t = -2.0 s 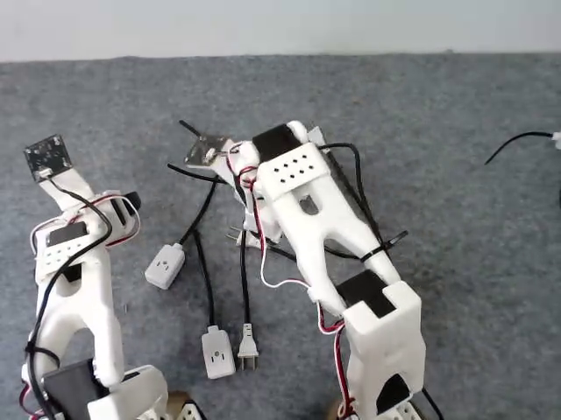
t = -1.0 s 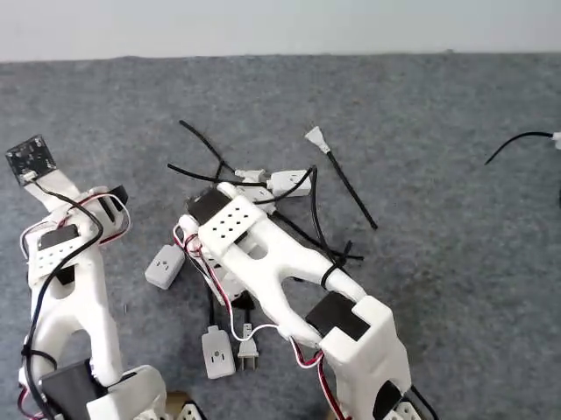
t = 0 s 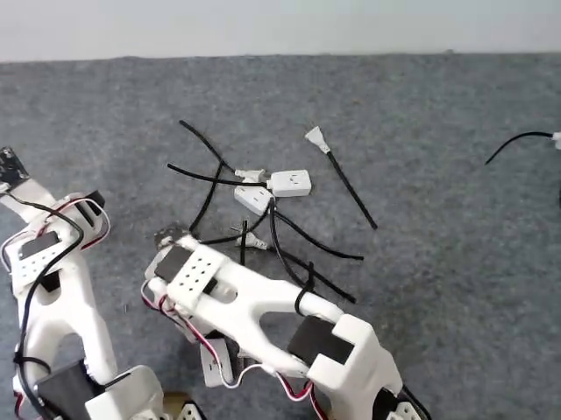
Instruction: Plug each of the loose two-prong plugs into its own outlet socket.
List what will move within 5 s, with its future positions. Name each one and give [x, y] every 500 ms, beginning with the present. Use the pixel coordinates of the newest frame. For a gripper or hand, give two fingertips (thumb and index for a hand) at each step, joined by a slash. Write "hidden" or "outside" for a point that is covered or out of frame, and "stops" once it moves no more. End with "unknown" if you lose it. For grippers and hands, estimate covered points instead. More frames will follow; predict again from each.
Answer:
white two-prong plug with black cord: [245, 309] hidden hidden hidden [208, 90] [168, 85] [144, 139] hidden hidden hidden hidden
white outlet socket with black cord: [211, 332] [212, 337] [213, 342] stops
left gripper: [44, 217]/[97, 192] [47, 214]/[102, 191] [51, 210]/[107, 190] [78, 201]/[136, 188] [143, 183]/[201, 187] [167, 191]/[228, 207] [133, 177]/[197, 202] [123, 180]/[180, 198] [122, 190]/[180, 197] [66, 232]/[126, 220] [43, 262]/[103, 247]
right gripper: [231, 357]/[258, 346] [244, 317]/[265, 307] [256, 278]/[273, 267] [260, 231]/[274, 220] [253, 175]/[268, 162] [219, 159]/[234, 145] [188, 197]/[204, 181] [181, 228]/[196, 211] [194, 225]/[208, 208] [222, 230]/[234, 214] [240, 225]/[252, 209]

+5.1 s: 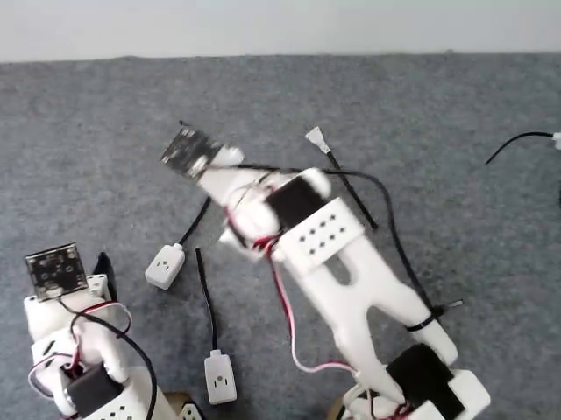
left gripper: [42, 267]/[103, 252] [46, 267]/[107, 254] [46, 266]/[107, 253] [47, 266]/[108, 253] [48, 265]/[108, 252] [54, 262]/[112, 251] [60, 259]/[117, 249] [67, 255]/[122, 248] stops
right gripper: [243, 222]/[255, 207] [295, 159]/[306, 144] [347, 148]/[356, 131] [398, 136]/[406, 119] [450, 124]/[457, 107] [394, 142]/[397, 123] [337, 159]/[337, 140] [309, 150]/[314, 132] [254, 207]/[259, 187] [245, 209]/[249, 191] [251, 195]/[256, 178]

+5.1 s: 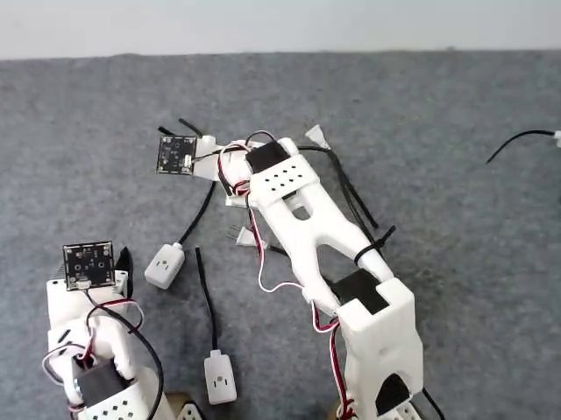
white two-prong plug with black cord: [221, 161] [217, 166] [212, 169] [198, 189] [191, 186] [205, 172] [209, 206] stops
right gripper: [252, 192]/[258, 174] [254, 192]/[258, 174] [250, 193]/[254, 176] [239, 210]/[243, 192] [232, 209]/[238, 192] [243, 198]/[251, 174] [237, 216]/[253, 180] [234, 193]/[261, 152] [259, 219]/[294, 176] [307, 272]/[346, 231] [346, 302]/[388, 267]

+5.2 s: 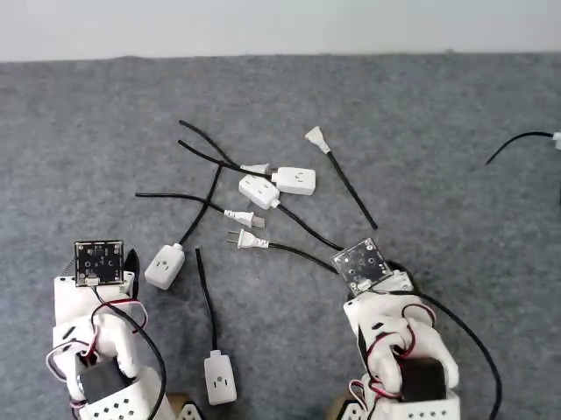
white outlet socket with black cord: [264, 172] [264, 172] [264, 172] [264, 172] [264, 172] [261, 175] [282, 181] [320, 198] [364, 219] [407, 239] [415, 243]
white two-prong plug with black cord: [286, 250] [286, 250] [286, 250] [286, 250] [284, 218] [249, 231] [252, 243] [322, 279] [408, 321] [495, 363] [501, 361]
left gripper: [77, 252]/[133, 249] [78, 252]/[134, 249] [96, 224]/[153, 224] [89, 175]/[147, 174] [133, 194]/[190, 199] [133, 194]/[190, 198] [138, 193]/[194, 198] [143, 191]/[199, 198] [149, 188]/[205, 198] [155, 186]/[210, 197] [180, 194]/[223, 224]
right gripper: [361, 313]/[405, 282] [355, 313]/[396, 285] [356, 317]/[390, 293] stops
human hand: outside outside outside [352, 276]/[342, 251] [341, 201]/[343, 191] [297, 205]/[302, 195] [304, 226]/[310, 218] [364, 262]/[373, 252] [436, 301]/[448, 288] [509, 340]/[524, 325] [508, 379]/[521, 357]

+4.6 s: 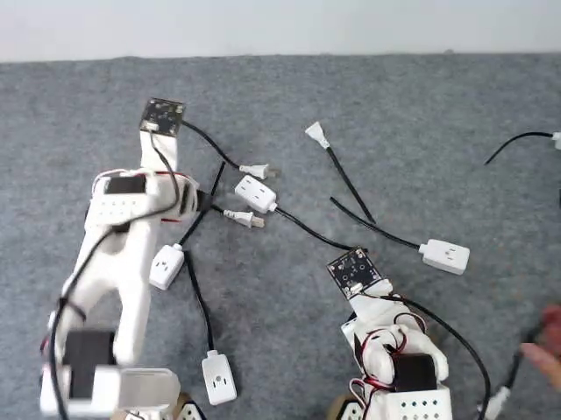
white two-prong plug with black cord: [208, 206] [208, 206] [208, 206] [208, 206] [208, 206] [207, 204] [205, 201] [203, 193] [189, 186] hidden hidden
white outlet socket with black cord: [415, 243] [415, 243] [415, 243] [415, 243] [415, 243] [416, 243] [416, 242] [415, 241] [490, 209] [538, 205] [545, 213]
white outlet socket with black cord: [285, 214] [285, 214] [285, 214] [285, 214] [285, 214] [285, 214] [286, 212] [287, 210] [288, 209] [289, 207] [298, 209]
white two-prong plug with black cord: [512, 372] [498, 358] [489, 350] [489, 351] [512, 340] [518, 293] [500, 208] [490, 219] hidden hidden hidden
left gripper: [156, 186]/[211, 197] [186, 196]/[226, 230] [214, 203]/[234, 253] [223, 189]/[235, 239] [237, 193]/[242, 232] [246, 197]/[247, 225] [246, 194]/[250, 215] [244, 178]/[251, 197] [230, 162]/[241, 179] [214, 155]/[227, 172] [207, 153]/[219, 169]
human hand: [523, 348]/[539, 333] [504, 387]/[517, 363] [492, 408]/[505, 381] [491, 408]/[506, 381] [503, 395]/[522, 373] [490, 340]/[513, 324] [446, 241]/[472, 231] [434, 254]/[461, 236] outside outside [346, 235]/[350, 226]

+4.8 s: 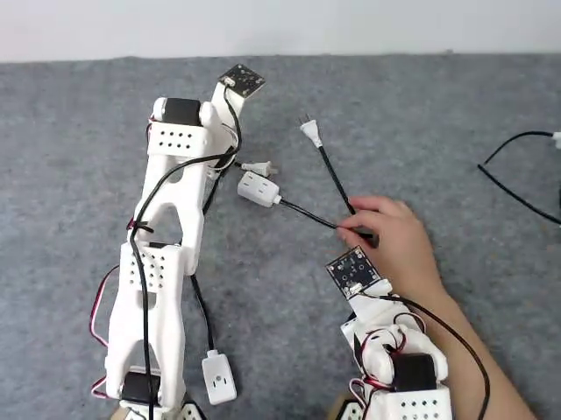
white outlet socket with black cord: [290, 206] [309, 215] [423, 299] [455, 335] [453, 336] [459, 315] [478, 212] [490, 150] stops
white two-prong plug with black cord: [329, 165] [337, 178] [448, 280] [486, 318] [481, 304] [483, 271] [516, 189] [536, 139] stops
left gripper: [208, 153]/[220, 169] [205, 152]/[217, 168] [205, 152]/[217, 168] [204, 152]/[216, 168] [203, 152]/[216, 168] [202, 152]/[215, 168] [198, 152]/[210, 167] [186, 155]/[199, 170] [162, 165]/[177, 178] [143, 177]/[159, 187] [143, 194]/[160, 201]
right gripper: [356, 317]/[390, 293] [356, 317]/[390, 293] [356, 317]/[390, 293] [356, 317]/[390, 293] [356, 317]/[390, 293] [356, 317]/[390, 293] [356, 317]/[390, 293] [354, 318]/[387, 293] [348, 320]/[381, 294] [340, 317]/[373, 290] [328, 293]/[361, 265]
human hand: [339, 230]/[343, 223] [355, 241]/[362, 231] [459, 290]/[478, 271] [488, 291]/[488, 267] [468, 293]/[464, 274] [437, 302]/[450, 292] outside outside outside outside outside

